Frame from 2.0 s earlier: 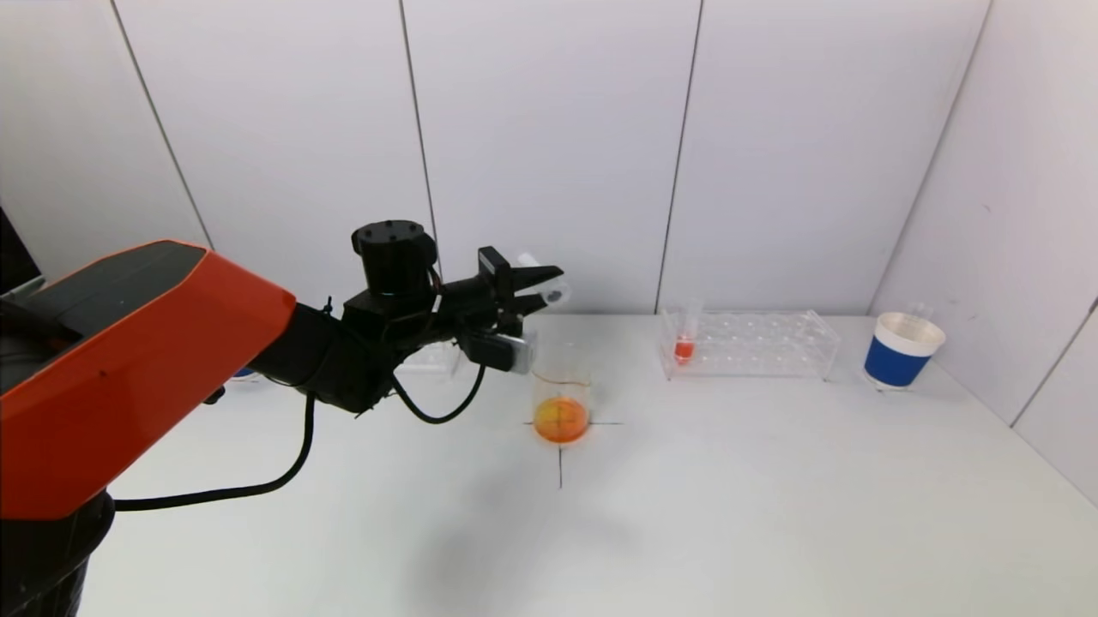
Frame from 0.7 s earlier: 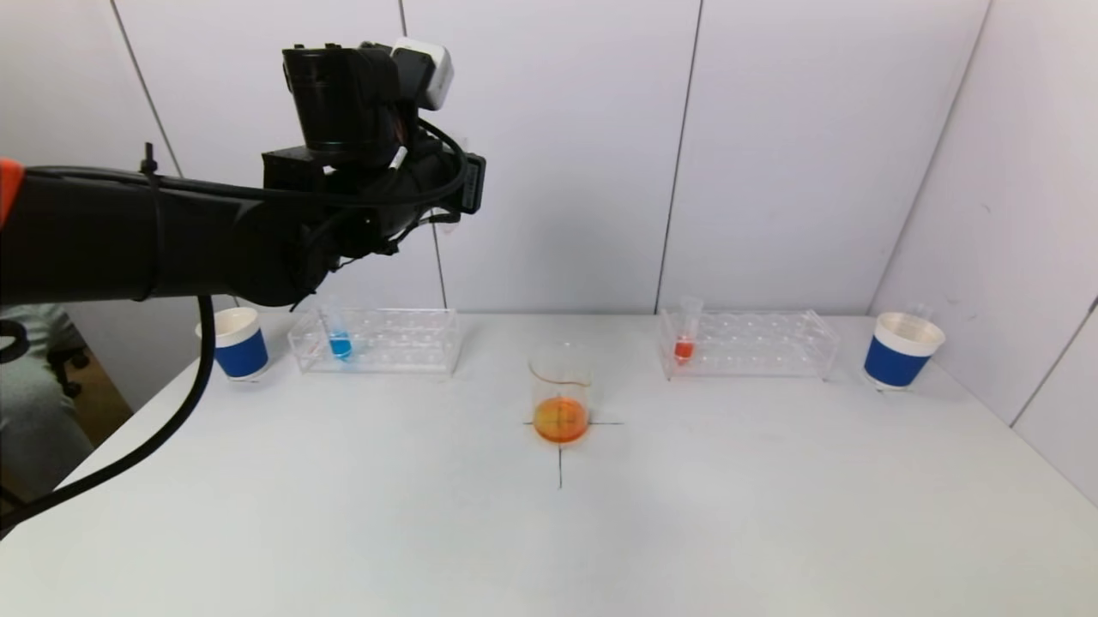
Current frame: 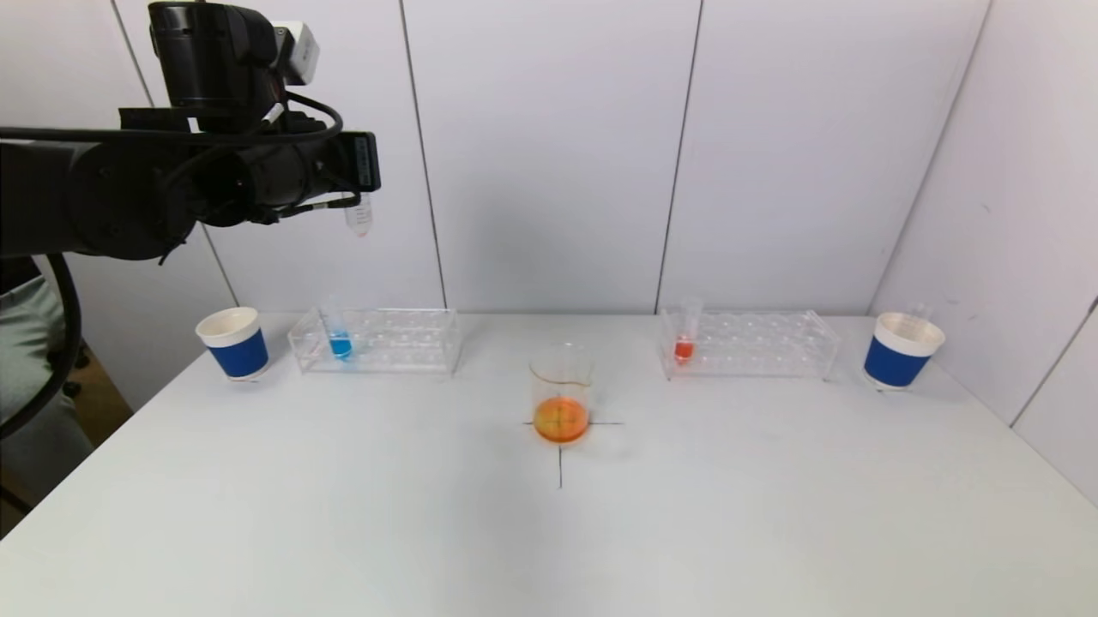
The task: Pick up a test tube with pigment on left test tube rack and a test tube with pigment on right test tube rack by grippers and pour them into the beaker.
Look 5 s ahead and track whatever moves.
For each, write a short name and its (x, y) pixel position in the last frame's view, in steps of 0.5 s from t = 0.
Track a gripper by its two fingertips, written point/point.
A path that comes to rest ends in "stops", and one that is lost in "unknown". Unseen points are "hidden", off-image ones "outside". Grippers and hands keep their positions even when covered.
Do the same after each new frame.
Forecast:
clear test tube: (352, 178) (299, 193) (246, 208) (202, 228) (204, 247) (209, 271) (215, 292) (221, 309) (224, 318) stops
robot's left gripper: (343, 138)/(363, 138) (265, 162)/(285, 161) (220, 178)/(239, 176) (190, 203)/(208, 200) (190, 223)/(207, 221) (192, 241)/(209, 239) (201, 260)/(217, 257) (208, 276)/(224, 274) (209, 285)/(225, 282) stops

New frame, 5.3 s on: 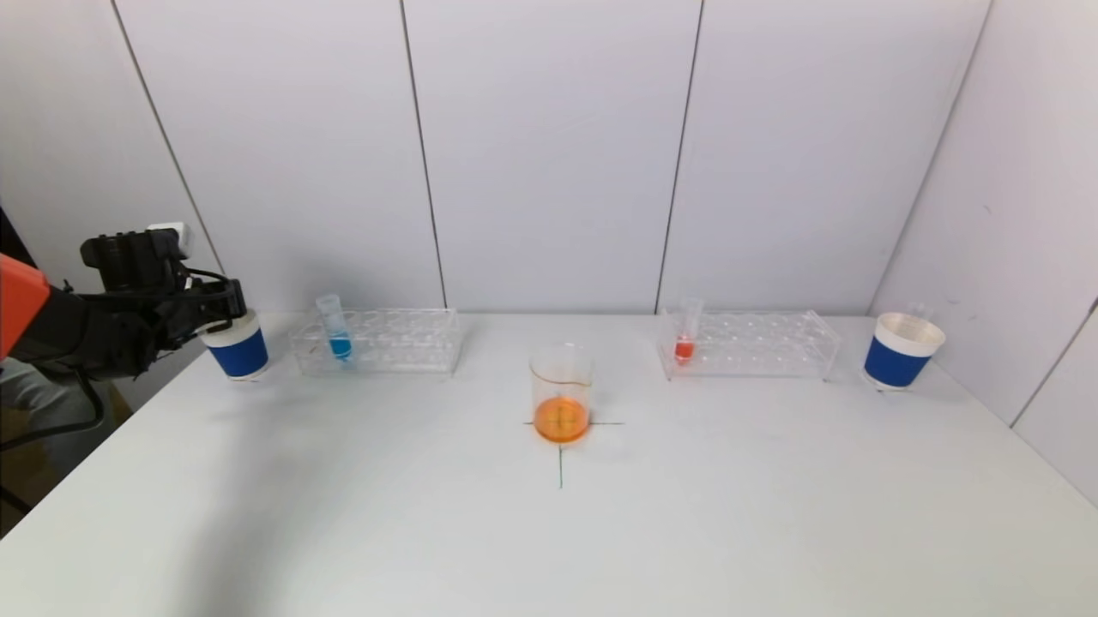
robot's left gripper: (208, 286)/(227, 283) (188, 289)/(246, 281) (180, 288)/(251, 277) (191, 264)/(263, 255) (202, 240)/(284, 232) (148, 247)/(247, 242) (7, 333)/(130, 332) outside outside outside outside

